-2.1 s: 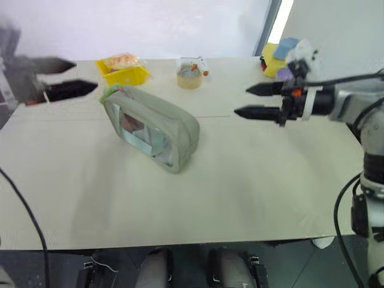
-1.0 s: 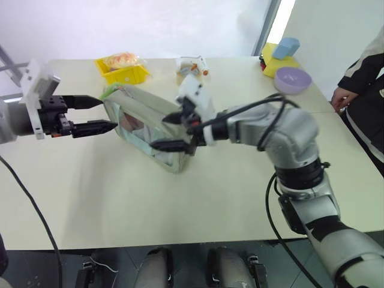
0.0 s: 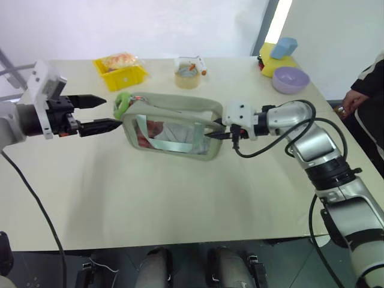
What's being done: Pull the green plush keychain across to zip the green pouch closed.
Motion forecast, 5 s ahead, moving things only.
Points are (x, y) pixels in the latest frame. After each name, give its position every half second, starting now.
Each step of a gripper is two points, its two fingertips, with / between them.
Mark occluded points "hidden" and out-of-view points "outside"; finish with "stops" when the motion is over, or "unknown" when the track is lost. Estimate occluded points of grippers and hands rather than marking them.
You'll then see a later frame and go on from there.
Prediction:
green plush ring keychain: (122, 106) (124, 104) (123, 104) (123, 104) (124, 105) (123, 109) (122, 113) (122, 112) (122, 112) (125, 107) (127, 106)
left gripper: (107, 101)/(122, 122) (104, 100)/(121, 122) (102, 100)/(118, 121) (99, 98)/(116, 120) (96, 95)/(114, 116) (89, 96)/(108, 117) (85, 97)/(103, 117) (88, 95)/(106, 113) (105, 105)/(121, 119) (111, 101)/(126, 114) (109, 94)/(125, 106)
right gripper: (212, 122)/(204, 135) (202, 116)/(198, 132) (188, 114)/(186, 123) (176, 110)/(174, 116) (174, 108)/(170, 120) (178, 120)/(176, 127) (190, 121)/(188, 130) (214, 116)/(211, 131) (217, 122)/(210, 130) (216, 125)/(209, 132) (216, 129)/(210, 137)

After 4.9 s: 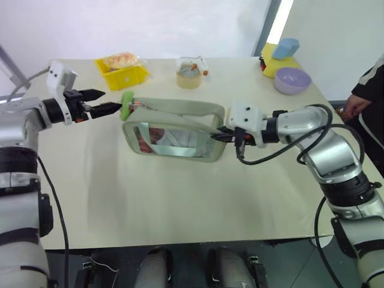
green plush ring keychain: (127, 106) (128, 106) (124, 97) (160, 95) (166, 98) (164, 97) (164, 96) hidden hidden hidden hidden
left gripper: (106, 93)/(122, 106) (122, 99)/(134, 109) (121, 93)/(122, 97) (158, 88)/(160, 92) (125, 61)/(140, 89) (128, 102)/(143, 121) (134, 118)/(137, 122) (134, 121)/(138, 125) stops
right gripper: (216, 129)/(210, 137) (217, 130)/(211, 138) (217, 127)/(211, 134) (213, 121)/(207, 127) (212, 120)/(206, 127) (209, 119)/(203, 126) (209, 115)/(203, 130) (167, 84)/(160, 98) (169, 78)/(165, 96) (153, 87)/(159, 101) (138, 97)/(140, 105)

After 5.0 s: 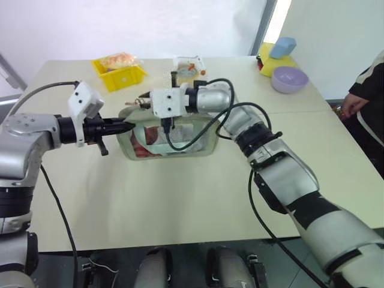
green pouch with clear window: (168, 130) (168, 129) (166, 130) (167, 129) (169, 127) (172, 124) (182, 123) (182, 121) (181, 122) (183, 125) (190, 124)
green plush ring keychain: hidden hidden hidden hidden hidden (184, 75) hidden (229, 117) (229, 117) (233, 124) (243, 125)
left gripper: (132, 122)/(136, 125) (131, 121)/(135, 124) (130, 121)/(134, 124) (131, 120)/(135, 124) (133, 120)/(136, 123) (137, 120)/(140, 123) (151, 120)/(155, 123) (147, 117)/(151, 120) (144, 117)/(148, 120) (148, 119)/(151, 122) (152, 119)/(155, 122)
right gripper: (138, 97)/(140, 105) (145, 92)/(145, 94) (146, 106)/(136, 79) (156, 100)/(150, 82) (166, 95)/(163, 85) (194, 85)/(193, 82) (217, 89)/(217, 85) (218, 88)/(217, 85) (217, 89)/(215, 92) (226, 99)/(224, 102) (243, 104)/(241, 106)

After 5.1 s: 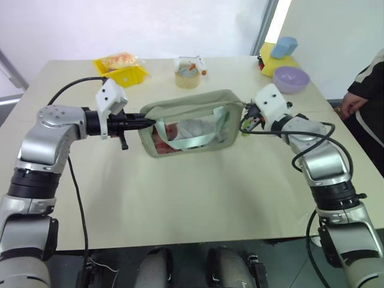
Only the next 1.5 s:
green pouch with clear window: (191, 124) (179, 128) (169, 133) (170, 133)
green plush ring keychain: (245, 125) hidden hidden (224, 145)
left gripper: (152, 119)/(156, 122) (140, 118)/(143, 122) (132, 121)/(136, 124) (126, 117)/(136, 131)
right gripper: (247, 104)/(245, 107) (231, 121)/(229, 125) (215, 136)/(213, 140) (231, 128)/(219, 139)

